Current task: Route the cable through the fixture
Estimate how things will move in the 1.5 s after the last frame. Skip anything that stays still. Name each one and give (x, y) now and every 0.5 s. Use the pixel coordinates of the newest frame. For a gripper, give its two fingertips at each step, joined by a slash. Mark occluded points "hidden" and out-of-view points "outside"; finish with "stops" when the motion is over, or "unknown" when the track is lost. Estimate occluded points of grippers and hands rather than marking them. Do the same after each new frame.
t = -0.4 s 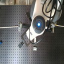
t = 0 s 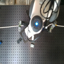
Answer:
white cable: (34, 28) (32, 26) (32, 24) (32, 22)
robot's right gripper: (35, 28)/(35, 27) (33, 25)/(34, 25) (34, 22)/(34, 21) (34, 19)/(35, 19)

